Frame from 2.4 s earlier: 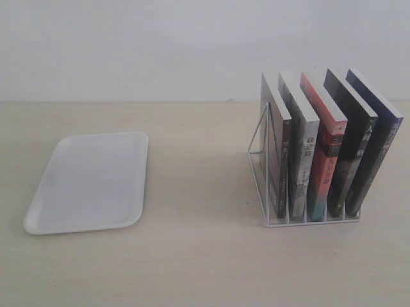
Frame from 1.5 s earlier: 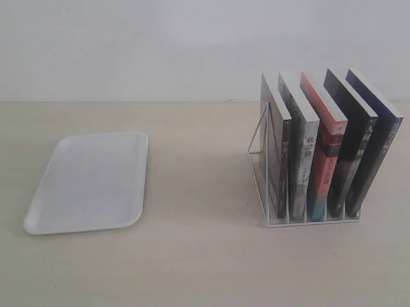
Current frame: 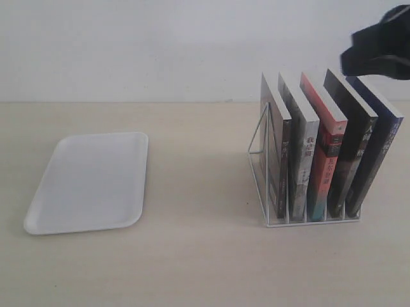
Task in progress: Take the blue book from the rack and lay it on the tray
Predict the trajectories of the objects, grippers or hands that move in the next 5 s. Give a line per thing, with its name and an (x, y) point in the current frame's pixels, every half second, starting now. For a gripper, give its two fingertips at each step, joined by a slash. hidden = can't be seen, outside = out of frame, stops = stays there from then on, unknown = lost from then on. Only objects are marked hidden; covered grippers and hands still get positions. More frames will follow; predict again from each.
brown book: (275, 145) (275, 145) (275, 144) (274, 142) (274, 139) (274, 139) (278, 137) (291, 103) (297, 84) (300, 75) (287, 120)
grey and white book: (297, 145) (297, 145) (297, 145) (297, 145) (297, 145) (297, 145) (297, 145) (303, 145) (306, 145) stops
red book: (320, 145) (320, 145) (320, 145) (320, 145) (320, 145) (320, 145) (321, 145) (329, 145) stops
black robot gripper: outside outside (266, 92)/(289, 88) (266, 95)/(288, 91) (266, 98)/(287, 95) (269, 113)/(287, 110) (276, 111)/(293, 108) (296, 69)/(315, 66) (308, 44)/(327, 40) (314, 35)/(333, 29) (291, 86)/(309, 84)

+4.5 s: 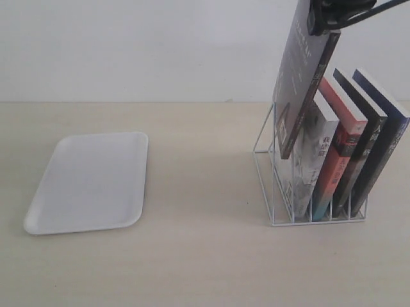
brown book: (300, 75) (287, 120) (286, 137) (286, 146) stops
black robot gripper: (314, 35)/(333, 29) (291, 86)/(309, 84) (288, 98)/(308, 94) (291, 53)/(328, 46) (313, 24)/(355, 13) (337, 53)/(377, 41) (343, 69)/(382, 58) (352, 81)/(383, 74) (366, 96)/(383, 92) (361, 96)/(378, 95) (360, 107)/(377, 104)

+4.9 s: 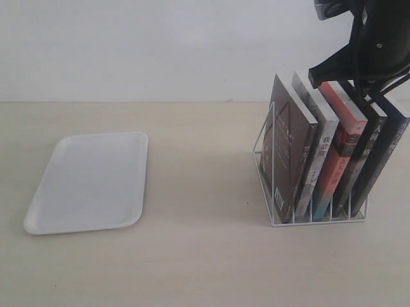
black book: (350, 141) (350, 141) (352, 136) (361, 108) (370, 81) (369, 81) (362, 100) (352, 143) (357, 148) stops
black robot gripper: (360, 106)/(377, 104) (358, 111)/(376, 108) (360, 107)/(377, 104) (378, 72)/(394, 69) (395, 36)/(409, 34) (392, 36)/(408, 34) (383, 40)/(406, 36) (373, 49)/(407, 42) (381, 52)/(409, 45) (395, 61)/(409, 54) (386, 79)/(408, 74)

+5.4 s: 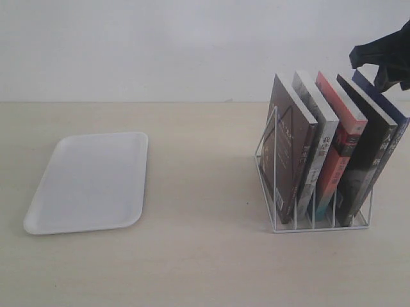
blue book with crescent moon: (372, 141) (372, 141) (374, 140) (380, 126) (384, 116) (379, 137) (375, 141) (375, 145) (375, 143) (373, 110) (368, 55)
white wire book rack: (313, 173) (313, 173) (313, 172) (319, 157) (323, 148) (317, 170) (315, 175) stops
black robot gripper: (379, 93)/(406, 90) (380, 109)/(404, 105) (384, 112)/(404, 109) (389, 94)/(407, 91) (390, 82)/(408, 79) (381, 105)/(404, 102) (382, 111)/(404, 107) (375, 101)/(401, 103) (378, 97)/(400, 96) outside outside

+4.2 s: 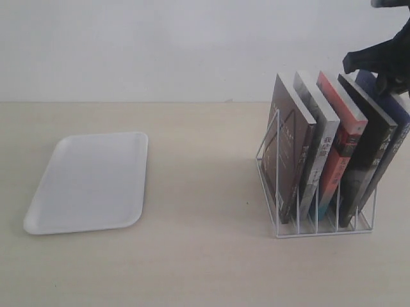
blue book with crescent moon: (375, 143) (371, 88) (366, 33) (324, 0) (161, 15) (89, 83) (90, 118) (91, 130) (90, 139) (91, 149) (93, 164)
black robot gripper: (379, 95)/(400, 93) outside outside outside outside (67, 77)/(70, 93) (78, 107)/(79, 121) (85, 124)/(84, 137) (83, 135)/(82, 149) (84, 132)/(78, 167) (89, 116)/(76, 176)

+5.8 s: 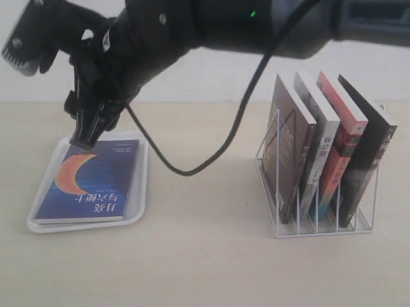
black robot gripper: (85, 67)/(69, 113) (118, 102)/(142, 166) (115, 99)/(140, 165) (138, 141)/(150, 182) (170, 153)/(158, 177) (247, 256)/(240, 285) (236, 199)/(263, 224) outside outside outside outside

